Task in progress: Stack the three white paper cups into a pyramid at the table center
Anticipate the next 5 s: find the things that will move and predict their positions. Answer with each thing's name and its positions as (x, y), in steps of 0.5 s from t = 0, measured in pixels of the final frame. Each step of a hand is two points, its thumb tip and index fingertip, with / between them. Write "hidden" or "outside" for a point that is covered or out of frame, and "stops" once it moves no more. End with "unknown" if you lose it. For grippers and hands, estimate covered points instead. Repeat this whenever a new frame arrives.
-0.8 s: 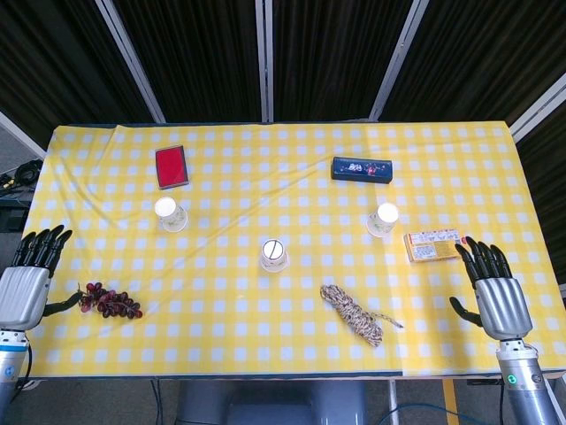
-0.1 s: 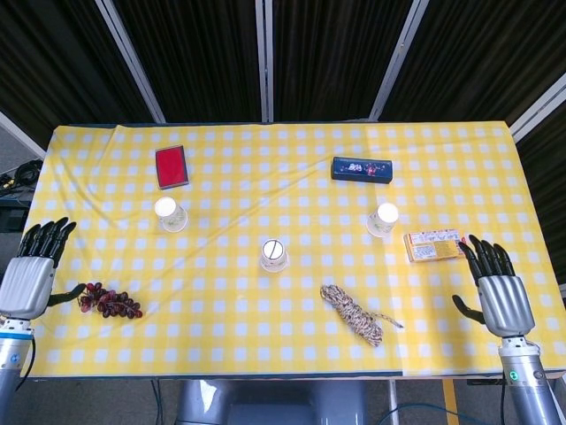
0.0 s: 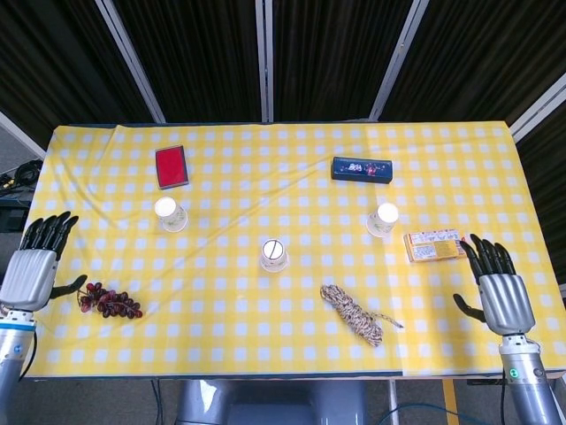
white paper cup: (172, 215) (172, 215) (172, 215) (172, 215) (173, 216) (204, 229) (237, 248) (247, 254) stops
left robot hand: (87, 276)/(78, 217) (109, 240)/(109, 195) (133, 223)/(140, 186) (153, 223)/(161, 191) (163, 222)/(171, 195) (195, 234)/(205, 211) (228, 252)/(241, 231) (236, 261)/(254, 226) (190, 260)/(204, 212) (126, 257)/(128, 202) (110, 256)/(107, 200)
right robot hand: (455, 295)/(461, 241) (461, 290)/(470, 236) (465, 286)/(476, 232) (464, 286)/(475, 232) (462, 287)/(473, 233) (462, 286)/(473, 232) (467, 285)/(481, 231) (470, 286)/(484, 231) (459, 275)/(469, 220) (436, 253)/(439, 202) (398, 224)/(394, 187)

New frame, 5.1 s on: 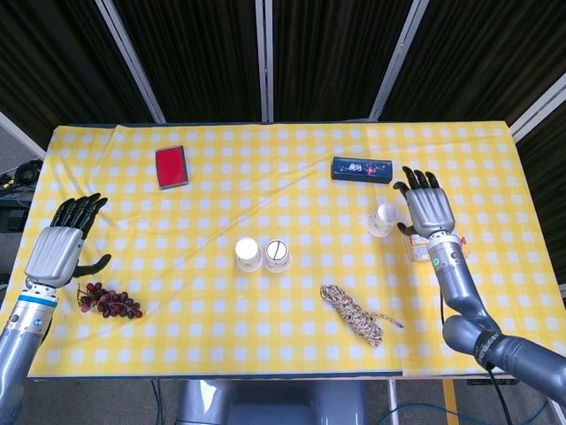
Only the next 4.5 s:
white paper cup: (382, 220) (382, 220) (382, 220) (368, 218) (310, 224) (257, 242) (260, 243) (263, 247) (266, 247) (268, 247)
left robot hand: (110, 256)/(107, 199) (112, 256)/(109, 199) (112, 255)/(110, 199) (111, 253)/(108, 197) (108, 252)/(103, 196) (103, 250)/(97, 192) (101, 248)/(95, 191) (99, 247)/(92, 190) (98, 248)/(91, 191) (99, 256)/(92, 196)
right robot hand: (398, 223)/(394, 187) (397, 228)/(394, 192) (391, 228)/(388, 200) (378, 225)/(373, 200) (322, 231)/(313, 205) (270, 249)/(256, 222) (272, 251)/(260, 224) (276, 253)/(263, 228) (286, 249)/(270, 214) (345, 247)/(334, 199)

